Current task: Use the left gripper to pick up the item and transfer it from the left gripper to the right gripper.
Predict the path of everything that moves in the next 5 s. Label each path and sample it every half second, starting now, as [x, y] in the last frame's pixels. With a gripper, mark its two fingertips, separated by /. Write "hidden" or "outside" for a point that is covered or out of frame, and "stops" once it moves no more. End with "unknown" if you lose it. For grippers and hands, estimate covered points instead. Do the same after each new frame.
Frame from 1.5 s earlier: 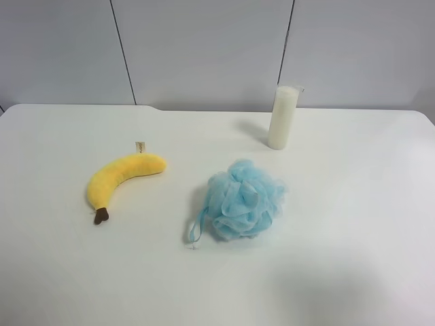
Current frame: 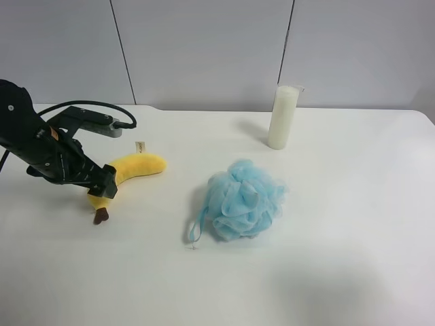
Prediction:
yellow plush banana: [120, 173] [122, 173] [123, 174] [169, 150] [215, 127] [233, 132] [243, 146] [252, 161] [254, 165] stops
left gripper: [112, 196]/[95, 186] [115, 197]/[97, 195] [118, 198]/[99, 204] [154, 173]/[135, 183] [191, 148]/[170, 162] [208, 157]/[186, 166] [219, 177]/[195, 179] [230, 196]/[205, 191] [233, 202]/[207, 195] [232, 202]/[206, 195] [236, 193]/[210, 203]
right gripper: outside outside outside outside outside outside outside [300, 195]/[328, 141] [290, 204]/[319, 154] [295, 197]/[321, 175] [303, 188]/[333, 202]

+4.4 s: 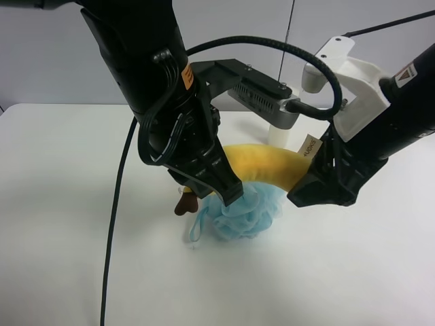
yellow plush banana: [254, 166] [255, 165] [255, 169] [254, 169] [253, 166] [251, 162] [250, 159] [273, 156] [326, 145] [354, 135] [338, 162]
left gripper: [232, 202]/[206, 196] [233, 201]/[207, 196] [205, 174]/[183, 194] [118, 149]/[104, 150] outside outside outside outside outside outside outside
right gripper: [292, 200]/[316, 164] [303, 188]/[333, 202] [304, 189]/[334, 203] [304, 189]/[334, 203] [302, 186]/[332, 201] [301, 183]/[330, 197] [300, 181]/[327, 195] [315, 181]/[336, 184] [351, 168]/[365, 165] [366, 142]/[384, 163] [343, 166]/[364, 187]

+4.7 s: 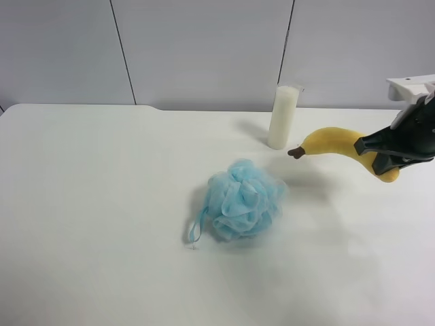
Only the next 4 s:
yellow plush banana: [348, 145] [332, 171] [332, 177] stops
right gripper: [357, 149]/[377, 170] [336, 176]/[357, 196] [336, 202]/[384, 198] [382, 161]/[415, 155] [409, 137]/[434, 129] outside outside outside outside

